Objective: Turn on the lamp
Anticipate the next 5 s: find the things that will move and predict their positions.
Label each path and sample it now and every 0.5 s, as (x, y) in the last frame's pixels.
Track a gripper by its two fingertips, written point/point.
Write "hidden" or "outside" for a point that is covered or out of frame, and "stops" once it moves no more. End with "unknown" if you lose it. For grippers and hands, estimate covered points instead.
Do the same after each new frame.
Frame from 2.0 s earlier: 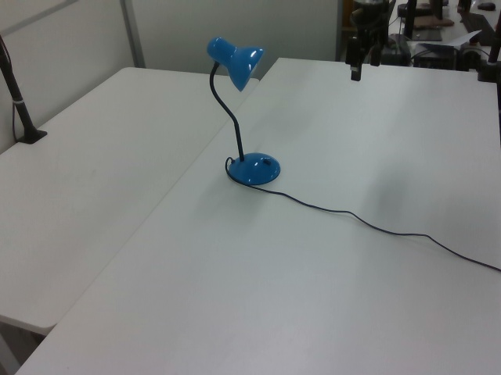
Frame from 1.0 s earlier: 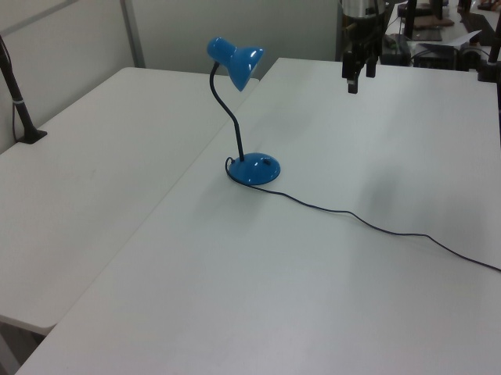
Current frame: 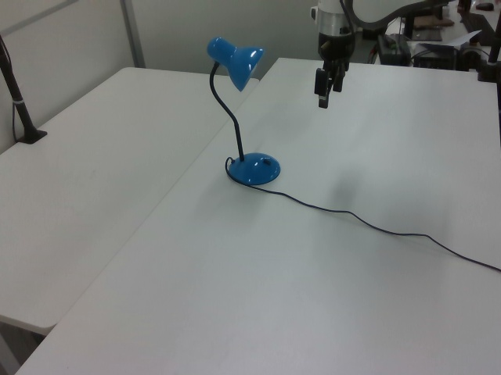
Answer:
gripper: (337, 91)/(323, 107) (314, 117)/(314, 117) (286, 132)/(286, 132) (275, 142)/(275, 142) (270, 153)/(270, 153) (264, 161)/(264, 161) (261, 162)/(261, 162) (258, 162)/(258, 162) (253, 148)/(253, 148) (260, 155)/(260, 155) (272, 159)/(272, 159)

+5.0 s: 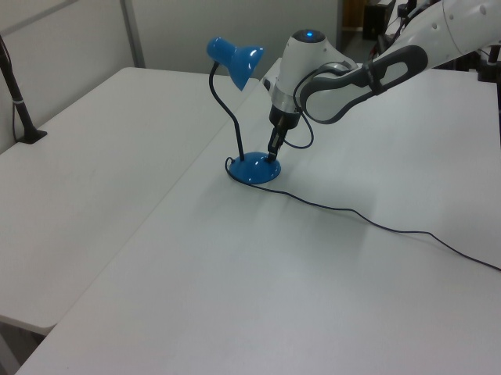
gripper: (272, 159)/(272, 159) (270, 159)/(270, 159) (266, 158)/(266, 158) (265, 163)/(264, 164) (265, 164)/(264, 164) (265, 142)/(265, 143) (270, 143)/(270, 143) (272, 136)/(272, 136) (274, 133)/(274, 133) (276, 146)/(276, 146) (272, 159)/(272, 159)

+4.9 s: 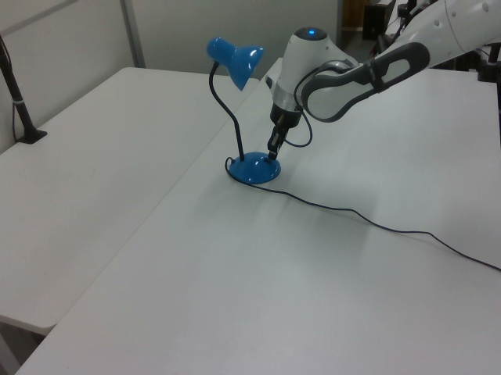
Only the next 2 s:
gripper: (272, 158)/(272, 159) (267, 158)/(267, 158) (264, 159)/(264, 159) (261, 158)/(261, 159) (268, 140)/(268, 140)

